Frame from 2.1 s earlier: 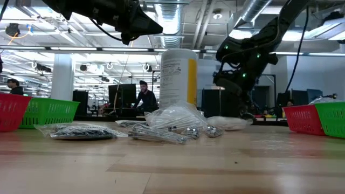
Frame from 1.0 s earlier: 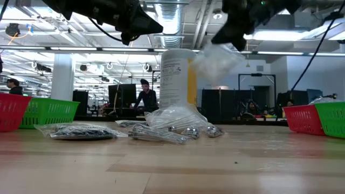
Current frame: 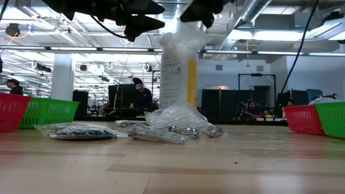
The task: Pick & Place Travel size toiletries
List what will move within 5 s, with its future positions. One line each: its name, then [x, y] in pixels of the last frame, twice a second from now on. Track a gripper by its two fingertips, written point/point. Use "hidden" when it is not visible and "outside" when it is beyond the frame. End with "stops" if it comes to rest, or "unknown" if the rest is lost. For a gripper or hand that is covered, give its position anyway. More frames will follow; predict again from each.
clear bag with white pads: [185, 41] [176, 27] [170, 18] [165, 15] [164, 13] [164, 14] [156, 22] [123, 34] [80, 43] [38, 53] [9, 57]
robot's left gripper: [165, 24]/[165, 12] [165, 23]/[165, 9] [166, 22]/[166, 8] [166, 21]/[166, 7] [166, 18]/[166, 10] [166, 16]/[166, 13] [160, 25]/[160, 22] [120, 39]/[119, 36] [69, 47]/[69, 43] [16, 56]/[16, 52] outside
robot's right gripper: [180, 21]/[180, 21] [175, 4]/[175, 4] outside outside outside outside outside outside/[172, 5] stops

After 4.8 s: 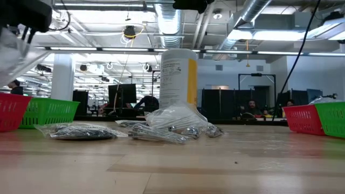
clear bag with white pads: [13, 58] [4, 59] [2, 75] [1, 78] hidden hidden hidden hidden hidden hidden hidden
robot's left gripper: outside outside outside outside outside outside [38, 75]/[40, 60] [59, 97]/[62, 86] [66, 113]/[70, 103] [77, 123]/[79, 116] [81, 122]/[83, 119]

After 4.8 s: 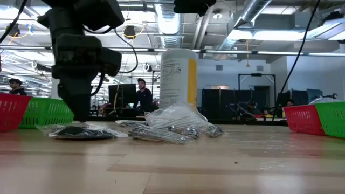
black oval item in clear bag: [81, 131] [81, 131] [81, 131] [81, 131] [79, 131] [78, 131] [93, 122] [116, 98] [131, 78] [126, 88] [99, 127]
robot's left gripper: [84, 122]/[87, 116] [78, 123]/[80, 119] [79, 123]/[80, 119] [75, 131]/[76, 129] [71, 133]/[72, 133] [69, 128]/[69, 128] [90, 107]/[90, 107] [115, 61]/[115, 61] [131, 45]/[131, 45] [139, 41]/[139, 41] [125, 62]/[125, 62]
robot's right gripper: [174, 5]/[173, 11] [174, 6]/[174, 12] [174, 6]/[174, 12] [175, 7]/[174, 12] [175, 7]/[174, 13] [175, 7]/[174, 13] [175, 8]/[175, 14] [181, 16]/[180, 22] [169, 41]/[169, 46] [159, 41]/[160, 46] [162, 43]/[162, 48]

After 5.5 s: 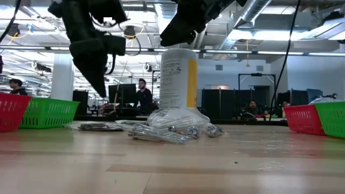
black oval item in clear bag: [99, 127] [99, 127] [99, 126] [101, 124] [107, 116] [123, 93] [138, 70] [145, 57] [150, 53] [154, 49] [160, 50]
robot's left gripper: [105, 98]/[104, 97] [100, 105]/[96, 105] [89, 125]/[82, 126] [85, 129]/[80, 129] [85, 121]/[85, 121] [109, 87]/[109, 87] [121, 70]/[121, 70] [128, 57]/[128, 57] [134, 50]/[134, 50] [141, 43]/[141, 43] [143, 41]/[143, 41]

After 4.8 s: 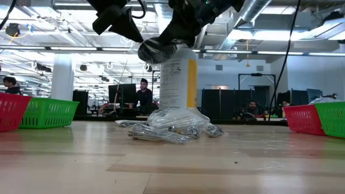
black oval item in clear bag: [156, 50] [166, 50] [176, 50] [196, 54] [231, 63] [266, 73] [300, 84] [308, 89] [315, 95] [318, 98] [318, 98]
robot's left gripper: [142, 41]/[142, 41] [143, 40]/[143, 41] [135, 23]/[135, 24] [131, 18]/[131, 17] [130, 20]/[130, 19] [128, 28]/[128, 27] [129, 26]/[129, 25] [130, 25]/[130, 24] [131, 24]/[131, 23] stops
robot's right gripper: [158, 43]/[159, 46] [159, 44]/[159, 45] [167, 40]/[167, 41] [197, 51]/[197, 52] [224, 62]/[225, 63] [261, 65]/[262, 66] [295, 75]/[296, 76] [314, 90]/[315, 90] [316, 93]/[317, 94] [318, 94]/[320, 96] [320, 94]/[322, 96]

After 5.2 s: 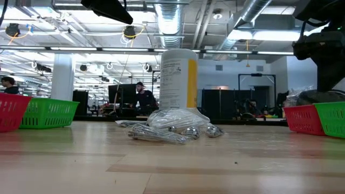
clear bag of cotton swabs: [177, 119] [177, 119] [177, 119] [177, 119] [177, 119] [177, 119] [177, 119] [177, 119] [177, 118] [176, 114] [176, 108]
robot's left gripper: [132, 22]/[132, 21] [133, 22]/[133, 21] [133, 21]/[133, 20] [134, 19]/[134, 18] [135, 18]/[135, 17] [135, 18]/[135, 17] [135, 18]/[135, 17] [135, 18]/[135, 17] [135, 18]/[135, 17] [135, 18]/[136, 16] [136, 16]/[137, 14]
robot's right gripper: [320, 92]/[322, 93] [305, 88]/[310, 93] [266, 44]/[268, 57] [242, 62]/[244, 73] [223, 81]/[225, 92] [207, 97]/[209, 106] [192, 108]/[195, 117] [192, 109]/[193, 113] [193, 112]/[193, 112] [190, 104]/[190, 104] [187, 64]/[187, 64]

